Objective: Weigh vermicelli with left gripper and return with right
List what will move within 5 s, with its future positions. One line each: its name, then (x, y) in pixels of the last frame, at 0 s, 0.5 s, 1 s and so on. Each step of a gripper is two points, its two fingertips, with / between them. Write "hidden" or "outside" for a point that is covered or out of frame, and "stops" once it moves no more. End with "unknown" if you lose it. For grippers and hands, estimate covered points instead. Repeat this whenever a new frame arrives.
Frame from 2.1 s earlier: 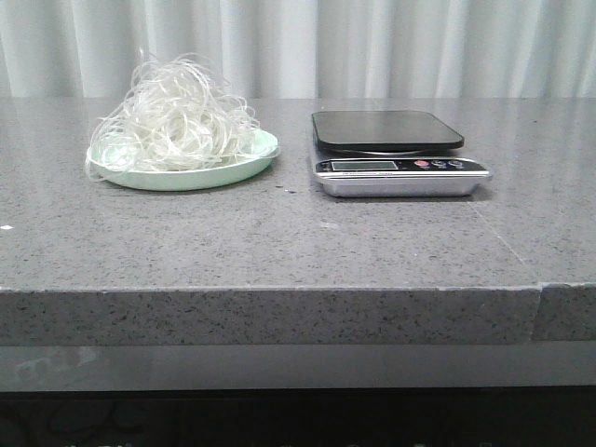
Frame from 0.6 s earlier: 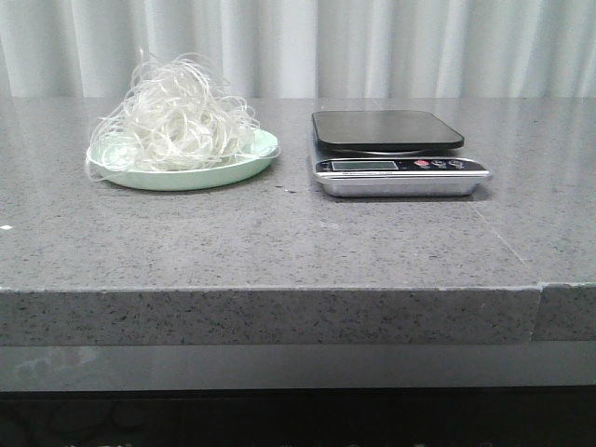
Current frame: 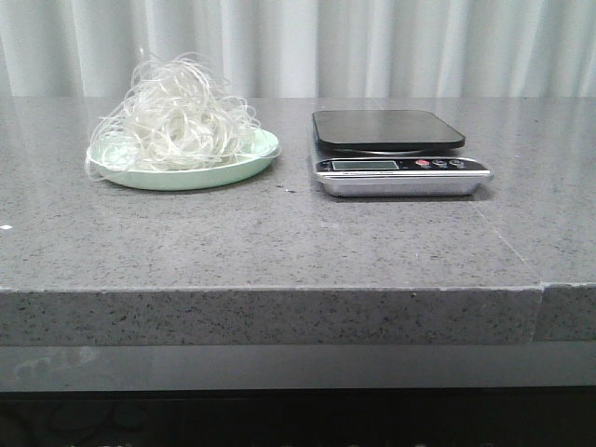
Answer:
white vermicelli bundle: (177, 123) (177, 123) (177, 123) (178, 123) (182, 125) (186, 125) (169, 77) (286, 12) (364, 33) (381, 78) (384, 87)
left gripper: outside outside outside (57, 60)/(130, 68) (126, 118)/(189, 126) (138, 119)/(182, 129) (141, 32)/(171, 31) outside outside (357, 1)/(413, 3) outside

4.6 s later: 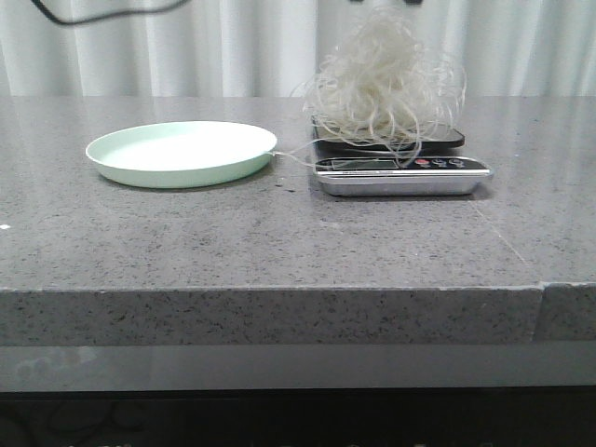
white vermicelli bundle: (385, 86) (384, 88) (383, 89) (382, 91) (382, 91) (382, 97) (372, 77) (356, 39) (340, 1) hidden (196, 115)
right gripper: outside outside outside outside (420, 31)/(491, 20) (355, 75)/(417, 58) outside outside outside outside (181, 62)/(205, 60)

